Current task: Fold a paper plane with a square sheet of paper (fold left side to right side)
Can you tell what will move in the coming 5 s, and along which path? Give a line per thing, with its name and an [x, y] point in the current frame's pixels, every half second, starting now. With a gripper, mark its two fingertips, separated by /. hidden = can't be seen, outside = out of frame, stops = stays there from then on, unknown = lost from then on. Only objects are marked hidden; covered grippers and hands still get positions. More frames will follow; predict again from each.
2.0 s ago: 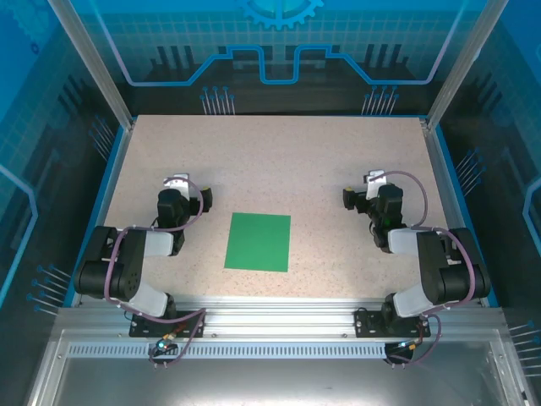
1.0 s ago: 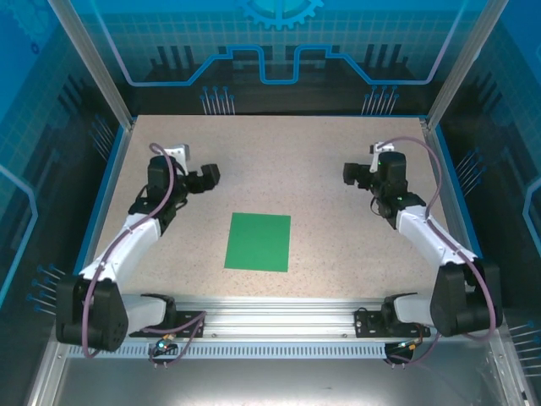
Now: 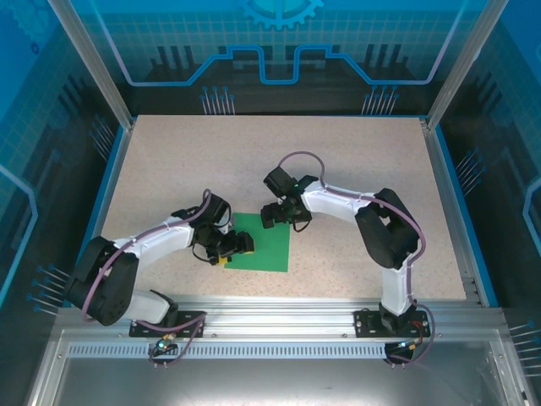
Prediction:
green square paper: [259, 242] [259, 242] [260, 240] [264, 235] [294, 198] [301, 176] [302, 179] [300, 179] [302, 194] [296, 207] [289, 218]
robot's left gripper: [231, 260]/[251, 252] [230, 262]/[250, 255] [233, 262]/[252, 256] [229, 258]/[251, 252] [219, 215]/[238, 207] [255, 166]/[265, 169] [273, 172]/[280, 177] [277, 178]/[279, 180] [276, 194]/[277, 194] [268, 217]/[269, 217] [266, 218]/[270, 217]
robot's right gripper: [270, 223]/[296, 218] [264, 229]/[290, 224] [258, 235]/[280, 230] [268, 235]/[275, 234] [298, 197]/[301, 196] [311, 169]/[313, 166] [311, 178]/[311, 175] [314, 175]/[315, 173] [321, 177]/[336, 173] [323, 204]/[333, 207] [303, 216]/[308, 217]

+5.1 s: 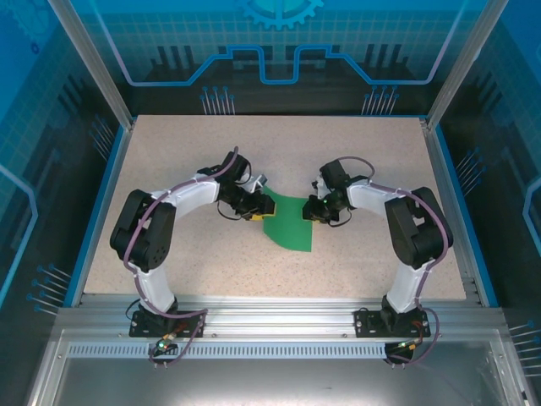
green square paper: [287, 222] [293, 221] [295, 220] stops
robot's left gripper: [267, 217]/[275, 215] [280, 217]/[292, 213] [286, 216]/[295, 213] [288, 216]/[295, 214] [278, 216]/[290, 213] [276, 225]/[290, 220] [278, 229]/[292, 224] stops
robot's right gripper: [304, 218]/[309, 219] [302, 221]/[308, 223] [297, 198]/[308, 204] [292, 203]/[296, 206] [300, 211]/[300, 211] [302, 213]/[303, 213] [310, 210]/[320, 215] [320, 216]/[333, 221] stops

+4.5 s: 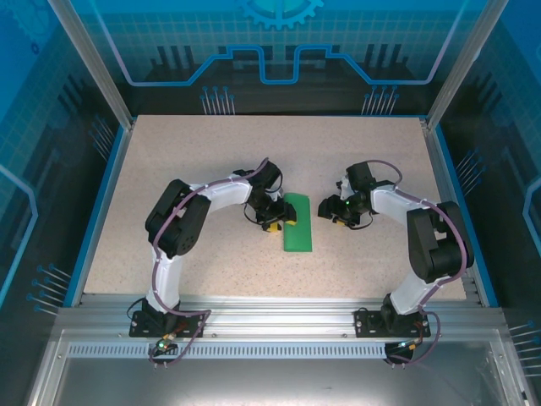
robot's right gripper: [320, 216]/[333, 221] [320, 216]/[333, 221] [320, 216]/[333, 221] [320, 216]/[333, 221] [320, 216]/[333, 221] [319, 217]/[331, 222] [313, 221]/[320, 224] [313, 221]/[321, 224] [314, 220]/[320, 222] [308, 226]/[310, 227] [308, 228]/[310, 228]

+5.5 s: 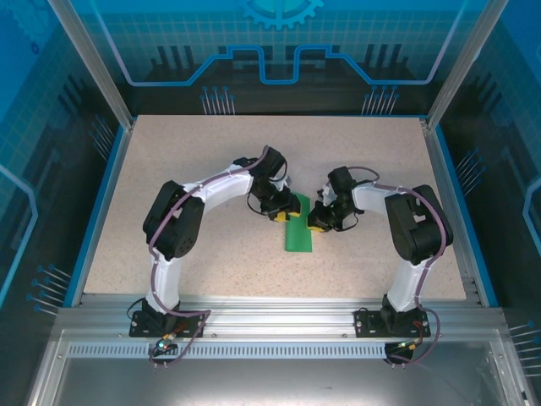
robot's left gripper: [288, 220]/[298, 216] [294, 226]/[301, 224] [288, 232]/[295, 230] [288, 233]/[295, 230] [288, 233]/[295, 231] [288, 239]/[296, 237] [289, 247]/[298, 246] [291, 253]/[301, 252] [290, 260]/[300, 259] [295, 237]/[305, 234] [291, 241]/[302, 238]
robot's right gripper: [308, 228]/[310, 229] [308, 228]/[310, 229] [308, 227]/[310, 228] [300, 214]/[302, 215] stops

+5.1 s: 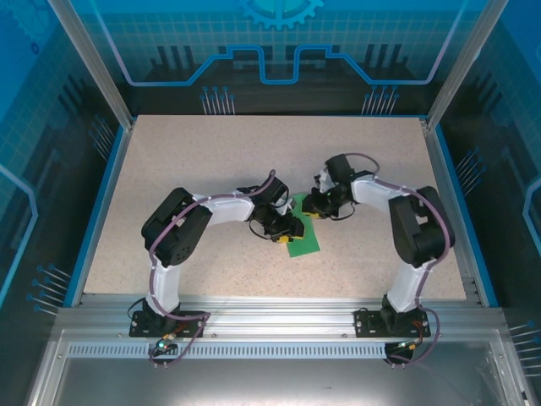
robot's left gripper: [291, 241]/[302, 238] [291, 241]/[301, 238] [290, 238]/[301, 235] [287, 229]/[298, 225] [286, 217]/[297, 212] [289, 210]/[300, 205] [290, 206]/[302, 200] [292, 202]/[304, 196] [294, 193]/[306, 187] [267, 182]/[279, 175] [269, 219]/[281, 214]
robot's right gripper: [302, 212]/[306, 214] [310, 238]/[311, 238] [309, 249]/[310, 249] [309, 249]/[311, 249] [309, 249]/[311, 249] [309, 249]/[311, 249] [309, 249]/[311, 249] [309, 249]/[311, 249] [309, 248]/[311, 249] [310, 230]/[317, 231] [319, 217]/[327, 220]

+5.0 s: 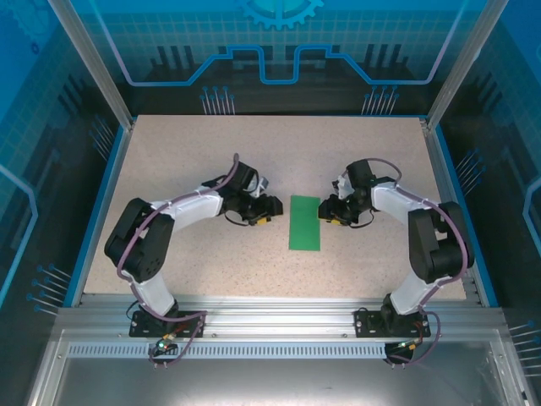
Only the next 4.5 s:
robot's left gripper: [270, 219]/[282, 214] [281, 227]/[294, 226] [279, 222]/[294, 223] [288, 233]/[304, 242] [302, 239]/[320, 254] [304, 236]/[317, 247] [308, 239]/[312, 243] [310, 242]/[311, 242] [304, 239]/[304, 239] [299, 232]/[300, 232]
robot's right gripper: [319, 218]/[327, 221] [317, 221]/[325, 225] [311, 225]/[318, 229] [308, 221]/[314, 224] [306, 216]/[311, 221] [305, 217]/[310, 221] [306, 216]/[311, 221] [306, 215]/[313, 220] [327, 211]/[333, 215] [319, 242]/[321, 243]

